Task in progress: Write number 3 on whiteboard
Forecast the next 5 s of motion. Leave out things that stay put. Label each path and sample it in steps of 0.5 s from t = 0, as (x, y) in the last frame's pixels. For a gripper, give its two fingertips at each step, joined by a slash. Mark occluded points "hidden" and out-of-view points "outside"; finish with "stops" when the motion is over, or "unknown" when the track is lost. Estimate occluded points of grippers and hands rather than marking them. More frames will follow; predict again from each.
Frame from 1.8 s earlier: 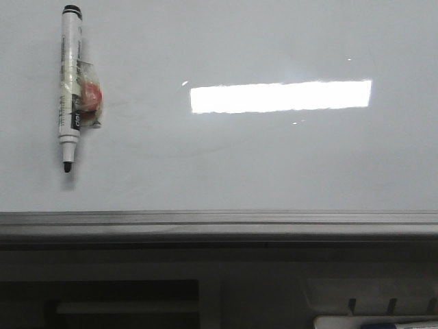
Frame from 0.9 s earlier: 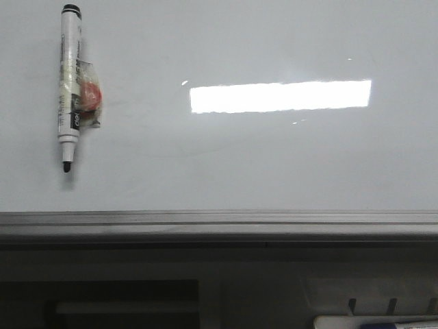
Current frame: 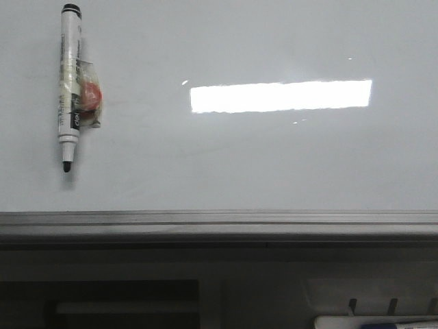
black marker with taped red magnet: (70, 88) (70, 88) (70, 88) (70, 88) (70, 88) (70, 88) (70, 88) (70, 88) (74, 90) (94, 100) (165, 142)
left gripper: outside outside outside outside outside outside outside (93, 119)/(61, 116) (112, 134)/(74, 129) (103, 157)/(88, 151) (144, 218)/(130, 194)

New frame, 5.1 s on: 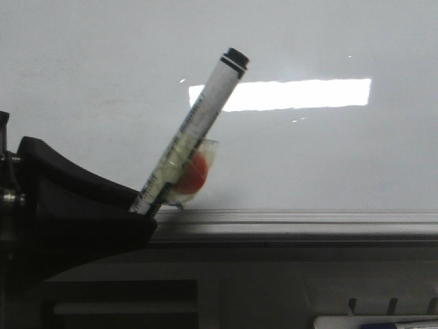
black marker with taped red magnet: (179, 151) (176, 161) (172, 171) (171, 133) (171, 63) (173, 7) (180, 6) (188, 5) (210, 49) (221, 86) (187, 99)
left gripper: (152, 230)/(139, 203) (147, 233)/(137, 201) (142, 236)/(135, 199) outside outside outside outside outside outside outside outside
right gripper: outside outside (197, 162)/(211, 149) outside outside outside outside outside outside (232, 63)/(248, 60) (193, 77)/(211, 72)

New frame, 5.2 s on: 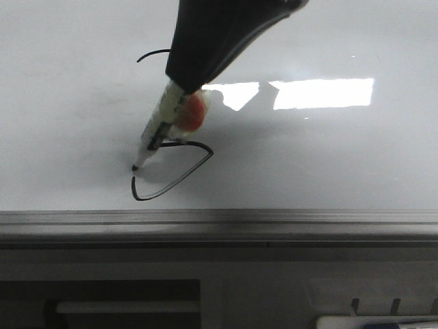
black marker with taped red magnet: (173, 104) (140, 92) (113, 75) (102, 80) (77, 68) (38, 60) (38, 80) (38, 101) (40, 102) (45, 98) (45, 99)
left gripper: outside outside (93, 157)/(74, 88) (115, 157)/(83, 102) (91, 132)/(67, 107) (61, 116)/(38, 101) (61, 132)/(28, 95) (62, 147)/(18, 89) (68, 142)/(20, 87) (68, 125)/(25, 100) (68, 133)/(27, 121)
right gripper: (178, 82)/(196, 77) (154, 53)/(183, 46) (129, 31)/(163, 27) (119, 32)/(154, 28) (120, 30)/(155, 26) outside outside outside outside outside outside

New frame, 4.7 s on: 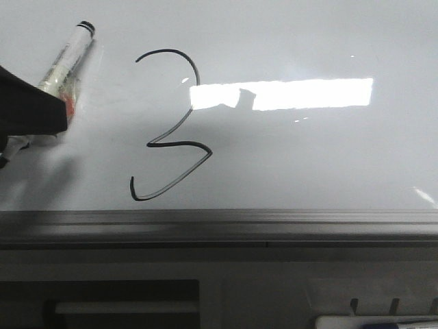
black marker with taped red magnet: (49, 95) (42, 102) (40, 105) stops
left gripper: (66, 117)/(27, 110) (70, 145)/(26, 129) (45, 109)/(6, 105) outside outside outside outside outside outside outside outside

